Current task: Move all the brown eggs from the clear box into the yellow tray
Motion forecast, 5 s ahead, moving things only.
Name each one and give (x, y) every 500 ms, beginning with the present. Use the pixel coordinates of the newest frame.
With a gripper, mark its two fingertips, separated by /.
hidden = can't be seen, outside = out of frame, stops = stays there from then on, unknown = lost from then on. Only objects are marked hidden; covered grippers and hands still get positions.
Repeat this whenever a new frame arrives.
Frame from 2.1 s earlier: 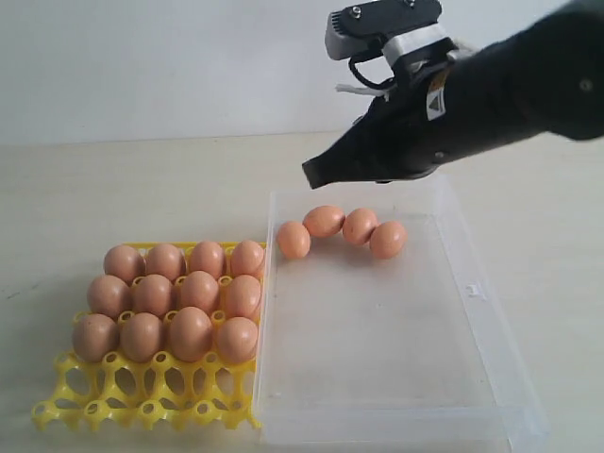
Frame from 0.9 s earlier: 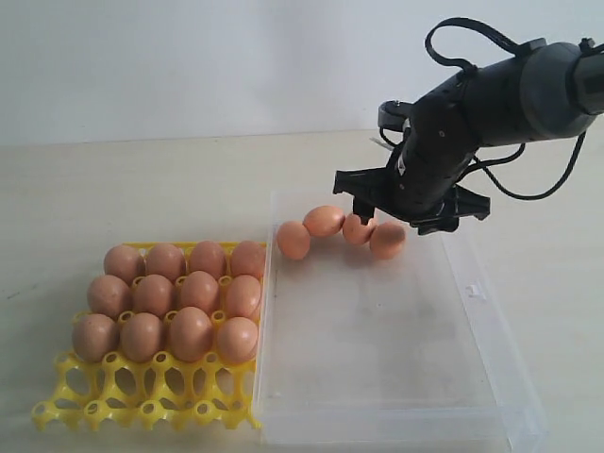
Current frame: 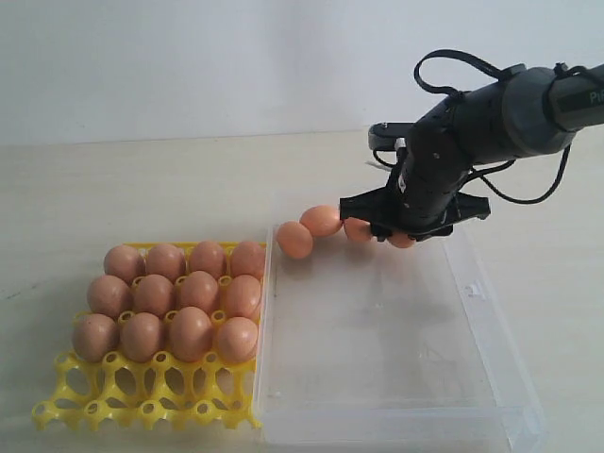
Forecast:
brown egg: (402, 230) (236, 157) (125, 261) (66, 323) (45, 349) (45, 347) (43, 346) (44, 345) (45, 344) (57, 353) (69, 363)
robot's right gripper: (378, 234)/(416, 234) (212, 174)/(254, 165) (50, 306)/(101, 284) (28, 356)/(77, 338) (11, 373)/(59, 352) (16, 370)/(63, 349) (11, 365)/(58, 348) (13, 365)/(60, 343) (15, 365)/(62, 342) (18, 359)/(65, 336) (18, 350)/(72, 326)

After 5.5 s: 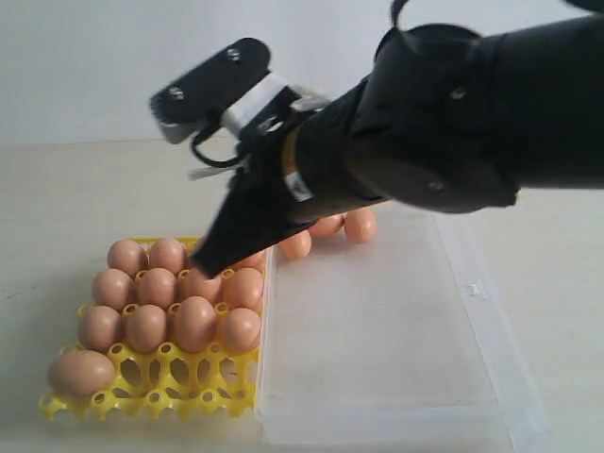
brown egg: (360, 225) (360, 225) (358, 225) (359, 222) (364, 210) (368, 201) hidden (117, 290) (129, 328) (127, 331) (129, 348)
robot's right gripper: (245, 204)/(246, 204) (372, 188)/(388, 179) (348, 205)/(387, 201) (338, 213)/(376, 213) (343, 229)/(379, 229) (317, 188)/(354, 185) (140, 238)/(187, 221) (78, 313)/(128, 285) (93, 341)/(141, 316) (90, 344)/(138, 320) (81, 350)/(141, 319)

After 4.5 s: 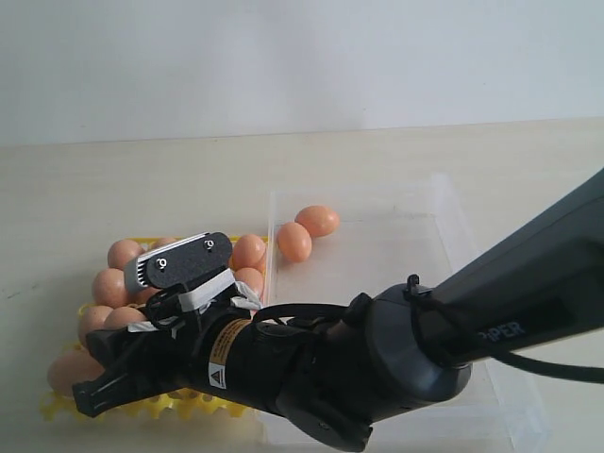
brown egg: (127, 331) (129, 348) (130, 365) (130, 372) stops
brown egg: (293, 242) (293, 242) (293, 242) (293, 242) (293, 242) (295, 243) (291, 240) (287, 236) (314, 256) (319, 262) (308, 260)
clear plastic box: (387, 317) (387, 317) (387, 317) (387, 317) (387, 317) (387, 317) (383, 311) (379, 307) stops
robot's right gripper: (90, 344)/(138, 320) (81, 350)/(141, 319) (205, 196)/(206, 196) (334, 193)/(361, 186) (288, 220)/(327, 208) (278, 242)/(316, 231) (278, 251)/(314, 238) (273, 246)/(304, 235) (311, 273)/(342, 257) (315, 278)/(349, 262) (302, 256)/(337, 240)

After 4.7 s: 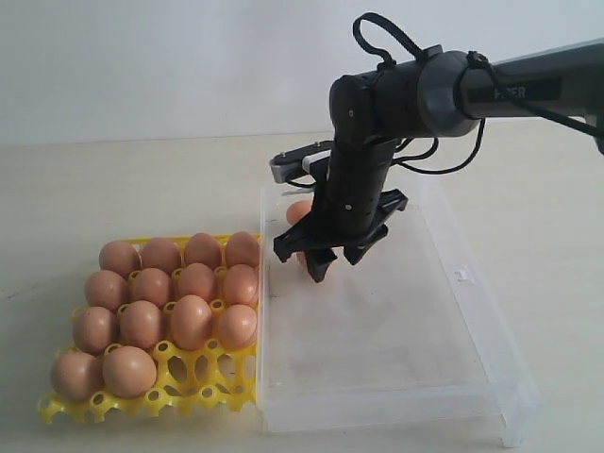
brown egg: (312, 259) (305, 261) (297, 261) (308, 257) (291, 227) (245, 274) (205, 340) (204, 340) (204, 340) (203, 341) (197, 352)
robot's right gripper: (313, 276)/(349, 260) (295, 241)/(330, 225) (271, 267)/(308, 255) (277, 271)/(311, 256) (284, 230)/(315, 201) (203, 314)/(232, 269) (189, 388)/(214, 333) (187, 388)/(209, 335) (195, 375)/(214, 322) (192, 380)/(211, 326) (191, 381)/(210, 327)

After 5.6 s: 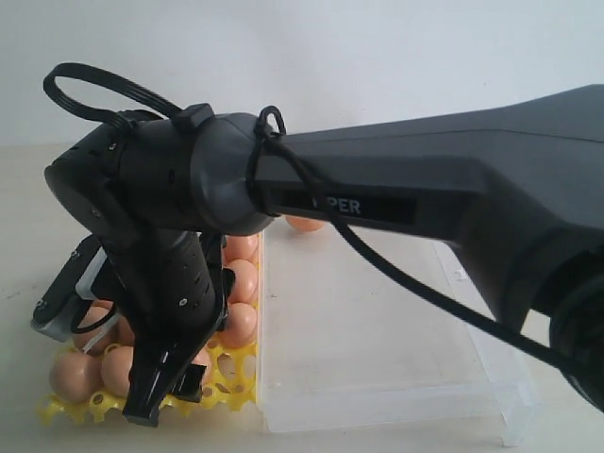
brown egg: (307, 215) (307, 215) (307, 215) (307, 215) (307, 215) (307, 215) (299, 223) (293, 225) (297, 218) (301, 211) (246, 264)
robot's right gripper: (188, 398)/(213, 329) (205, 249)/(233, 195) (348, 148)/(348, 148) (316, 222)/(338, 206) (290, 213)/(317, 190) (289, 223)/(313, 200) (286, 238)/(308, 213) (273, 235)/(294, 209) (274, 235)/(295, 211) (289, 195)/(325, 175) (197, 271)/(243, 248)

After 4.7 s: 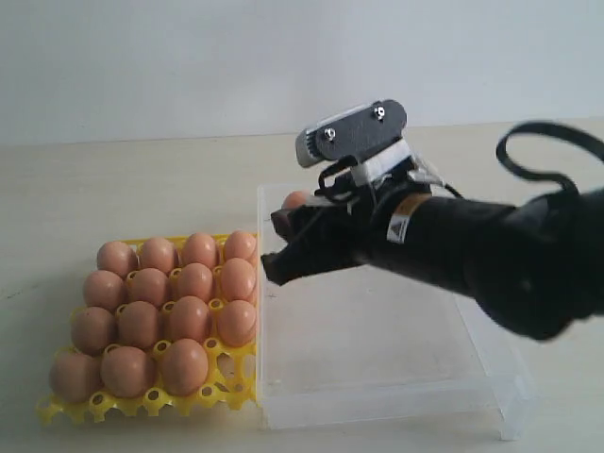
brown egg: (301, 210) (218, 291) (216, 327) (226, 330) (228, 338) (234, 367) stops
robot's right gripper: (276, 218)/(317, 197) (190, 302)/(235, 280) (191, 339)/(233, 315) (202, 340)/(244, 317) (202, 347)/(246, 321) (207, 299)/(237, 281) (437, 87)/(438, 87) (515, 78)/(516, 78) (492, 15)/(492, 15) outside outside

